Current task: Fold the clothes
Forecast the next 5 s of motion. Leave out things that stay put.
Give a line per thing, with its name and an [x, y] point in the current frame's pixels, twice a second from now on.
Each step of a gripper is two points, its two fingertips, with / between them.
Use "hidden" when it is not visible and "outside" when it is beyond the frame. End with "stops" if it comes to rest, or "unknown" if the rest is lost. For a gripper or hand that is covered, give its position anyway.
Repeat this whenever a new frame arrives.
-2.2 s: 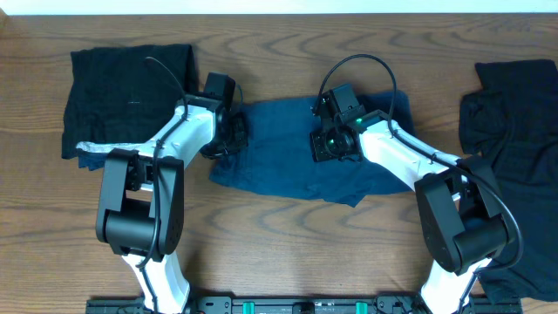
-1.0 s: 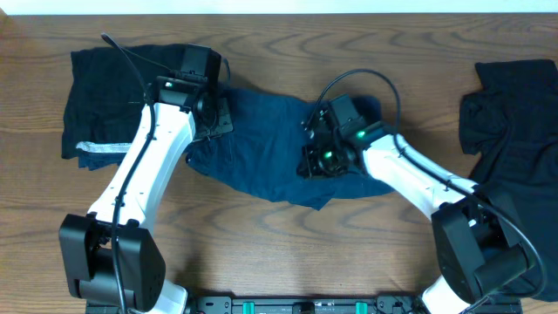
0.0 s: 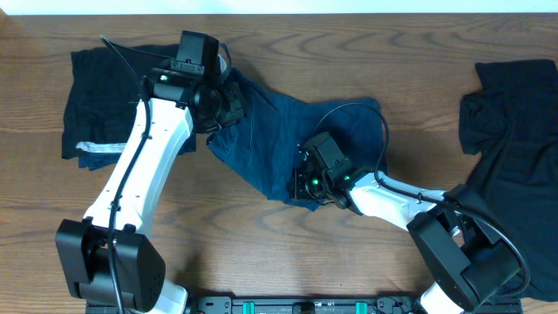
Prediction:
navy blue shorts: [295, 143] [295, 143] [295, 143] [295, 143] [294, 143] [293, 142] [296, 143] [303, 142] [315, 142] [326, 143] [330, 145]
robot's left gripper: [236, 112]/[237, 111] [238, 114]/[239, 114] [237, 110]/[239, 110] [237, 113]/[238, 112] [237, 113]/[238, 113] [237, 113]/[238, 113] [233, 114]/[234, 113] [253, 110]/[255, 109] [279, 103]/[280, 103] [317, 113]/[318, 113] [337, 117]/[338, 117]
robot's right gripper: [287, 187]/[287, 187] [299, 135]/[299, 135] [285, 151]/[285, 151] [297, 117]/[297, 117] [286, 113]/[286, 113] [270, 122]/[270, 122] [349, 113]/[349, 113] [366, 146]/[366, 146] stops

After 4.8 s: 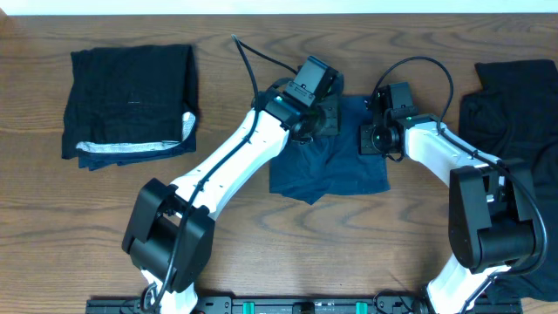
navy blue shorts: [330, 145] [331, 145] [333, 146] [332, 148] [331, 150] [331, 150] [334, 152] [337, 155] [335, 154] [327, 149] [315, 143]
robot's left gripper: [330, 119]/[331, 119] [342, 118]/[345, 118] [344, 114]/[348, 114] [339, 114]/[362, 113] [326, 123]/[338, 123] [340, 151]/[347, 152] [355, 177]/[361, 178] [364, 178]/[368, 179] [372, 190]/[374, 191] [307, 195]/[308, 195] [239, 157]/[243, 158]
robot's right gripper: [365, 144]/[365, 144] [365, 144]/[365, 144] [365, 143]/[365, 143] [373, 146]/[374, 146] [399, 123]/[399, 123] [379, 121]/[379, 121] [367, 128]/[367, 128] [375, 114]/[384, 114] [407, 98]/[447, 104] stops

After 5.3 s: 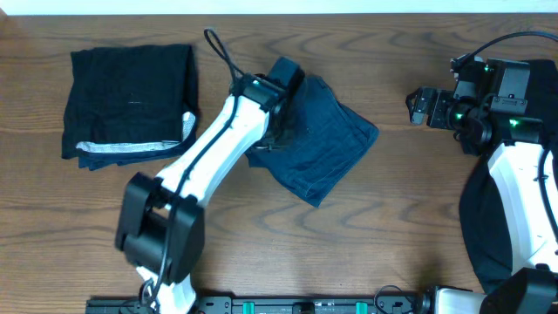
navy blue shorts: [309, 140] [306, 140] [304, 139] [301, 138] [297, 136] [297, 136] [297, 136] [297, 136] [287, 135] [277, 134] [274, 134]
robot's left gripper: [272, 142]/[279, 142] [340, 175]/[347, 177] [321, 181]/[327, 184] [294, 182]/[300, 186] [281, 174]/[284, 175] [258, 148]/[280, 150] [265, 166]/[289, 162] [262, 186]/[286, 181] [223, 178]/[257, 177] [193, 153]/[229, 153] [222, 147]/[260, 139]

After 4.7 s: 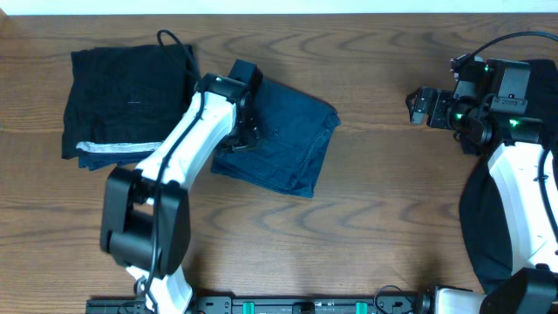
navy blue shorts: [274, 134] [274, 134] [274, 134] [274, 134] [278, 135] [283, 135] [284, 137] [285, 138] [257, 116] [204, 92] [163, 67]
robot's left gripper: [208, 148]/[245, 143] [223, 144]/[262, 143] [209, 134]/[249, 141] [214, 136]/[253, 143] [222, 148]/[258, 153] [231, 153]/[263, 156] [241, 154]/[254, 155] [247, 158]/[250, 158] [225, 133]/[227, 133] [184, 105]/[187, 105] [163, 80]/[165, 80]

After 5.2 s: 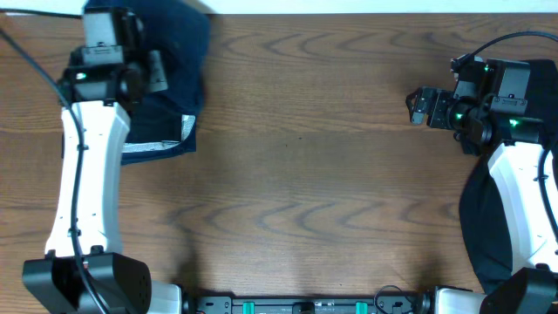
navy blue shorts: [151, 54] [126, 70] [124, 82] stops
robot's left gripper: [140, 69]/[142, 68] [104, 94]/[108, 93] [57, 105]/[96, 88] [87, 98]/[90, 96] [94, 129]/[95, 127] [101, 77]/[101, 77] [171, 102]/[171, 102] [166, 85]/[167, 84] [153, 99]/[154, 99] [153, 102]/[154, 102] [116, 99]/[153, 81]

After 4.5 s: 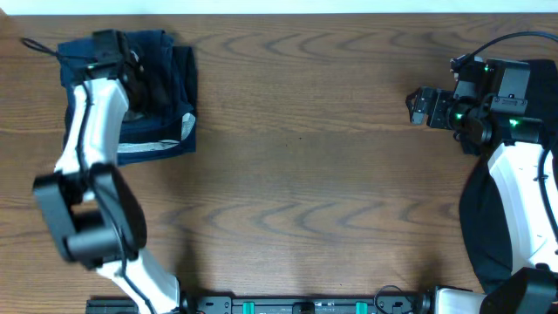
robot's left gripper: [153, 102]/[154, 102] [116, 99]/[153, 81] stops
robot's right gripper: [408, 99]/[448, 104] [408, 99]/[448, 104] [408, 99]/[448, 104] [408, 99]/[448, 104] [414, 93]/[457, 98] [436, 113]/[497, 101] [412, 197]/[469, 172] [391, 182]/[441, 162] [400, 171]/[446, 165] [402, 174]/[447, 174] [403, 174]/[448, 174]

